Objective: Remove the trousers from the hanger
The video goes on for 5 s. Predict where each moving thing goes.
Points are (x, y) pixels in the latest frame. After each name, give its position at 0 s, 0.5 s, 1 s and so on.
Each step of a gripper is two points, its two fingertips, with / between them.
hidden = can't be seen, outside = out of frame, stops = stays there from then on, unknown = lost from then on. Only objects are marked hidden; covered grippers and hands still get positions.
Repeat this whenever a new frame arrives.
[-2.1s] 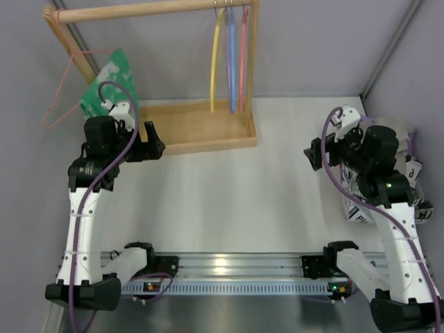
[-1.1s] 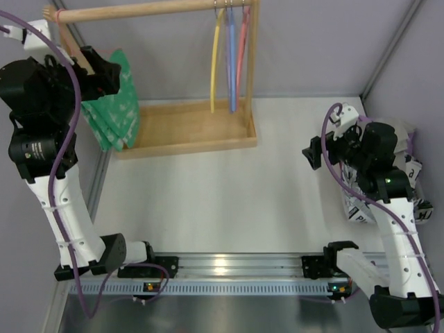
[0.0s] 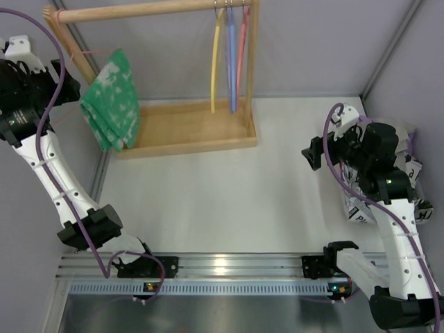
green and white trousers: (113, 101) (113, 101) (115, 100) (115, 98) (113, 77) (131, 103) (140, 124) (141, 145) (146, 165) stops
thin pink wire hanger: (78, 75) (80, 76) (85, 76) (86, 74) (86, 60) (111, 88) (119, 116) (120, 132) (121, 139) stops
left gripper: (55, 60)/(79, 85) (58, 59)/(88, 83) (80, 59)/(97, 75) (88, 67)/(92, 71) (91, 52)/(94, 55) (120, 80)/(122, 83) (130, 106)/(132, 109) (131, 120)/(133, 123) (130, 126)/(132, 128) (130, 123)/(132, 125) (129, 121)/(132, 124)
right gripper: (302, 151)/(316, 137) (301, 151)/(315, 137) (300, 152)/(315, 138) (300, 154)/(315, 139) (300, 154)/(315, 140) (299, 152)/(315, 138) (288, 138)/(310, 118) (242, 144)/(264, 117) (169, 176)/(186, 143) (150, 176)/(167, 148) (140, 169)/(155, 151)

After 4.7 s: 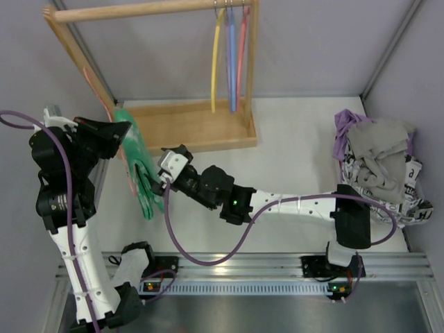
green and white trousers: (141, 164) (144, 163) (142, 162) (144, 161) (146, 160) (144, 159) (144, 160) (150, 155) (158, 149) (167, 123) (213, 95)
thin pink wire hanger: (119, 136) (120, 136) (119, 135) (121, 134) (121, 133) (121, 133) (121, 133) (123, 133) (131, 138) (140, 147) (143, 151)
left gripper: (129, 121)/(131, 124) (130, 121)/(132, 124) (129, 120)/(131, 123) (131, 120)/(133, 122) (132, 119)/(134, 122) (131, 119)/(133, 121) (130, 119)/(132, 121) (132, 119)/(134, 122) (137, 129)/(139, 132) (145, 145)/(147, 147) (147, 152)/(149, 154)
right gripper: (145, 174)/(161, 149) (138, 166)/(152, 151) (135, 163)/(149, 152) (137, 163)/(155, 149) (138, 162)/(158, 147) (137, 162)/(155, 148) (136, 161)/(152, 147) (144, 156)/(153, 144) (156, 136)/(162, 126) (172, 102)/(179, 92) (233, 78)/(244, 67)

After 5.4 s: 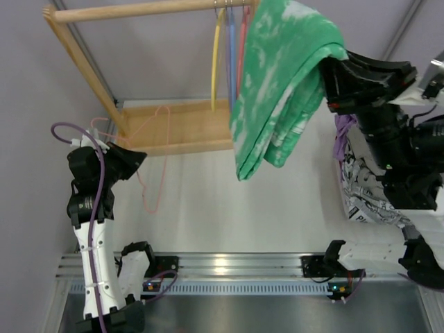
green and white trousers: (282, 80) (367, 149) (398, 179) (393, 169) (389, 163) (383, 164) (378, 164) stops
thin pink wire hanger: (144, 151) (143, 148) (142, 146) (142, 137) (138, 116) (145, 86) (158, 62) (174, 54) (199, 54) (208, 54) (213, 55)
yellow plastic hanger: (216, 58) (216, 58) (216, 58) (216, 58) (216, 58) (216, 58) (216, 58) (216, 57) (217, 56) (224, 53) (232, 49)
purple plastic hanger: (228, 57) (228, 57) (228, 57) (228, 57) (228, 57) (228, 57) (228, 57) (228, 57) (227, 56) (228, 53) (237, 50)
blue plastic hanger: (232, 58) (232, 58) (232, 58) (232, 58) (232, 58) (232, 58) (232, 58) (232, 58) (231, 57) (234, 52) (245, 48)
coral red plastic hanger: (241, 56) (241, 56) (241, 56) (241, 56) (241, 56) (241, 56) (241, 56) (241, 56) (241, 56) (244, 53) (253, 48)
left gripper: (145, 153)/(147, 155) (144, 150)/(146, 152) (143, 147)/(145, 149) (142, 139)/(144, 141) (138, 116)/(140, 120) (143, 85)/(146, 88) (155, 60)/(158, 62) (171, 50)/(174, 52) (196, 51)/(199, 53) (202, 51)/(210, 53) (188, 54)/(205, 54)
right gripper: (320, 65)/(338, 51) (403, 157)/(414, 145) (421, 172)/(426, 159) (385, 143)/(392, 133) (356, 115)/(370, 111) (366, 112)/(384, 111) (380, 120)/(399, 121) (382, 123)/(401, 126) (382, 126)/(400, 128) (379, 128)/(398, 130) (374, 132)/(392, 134)

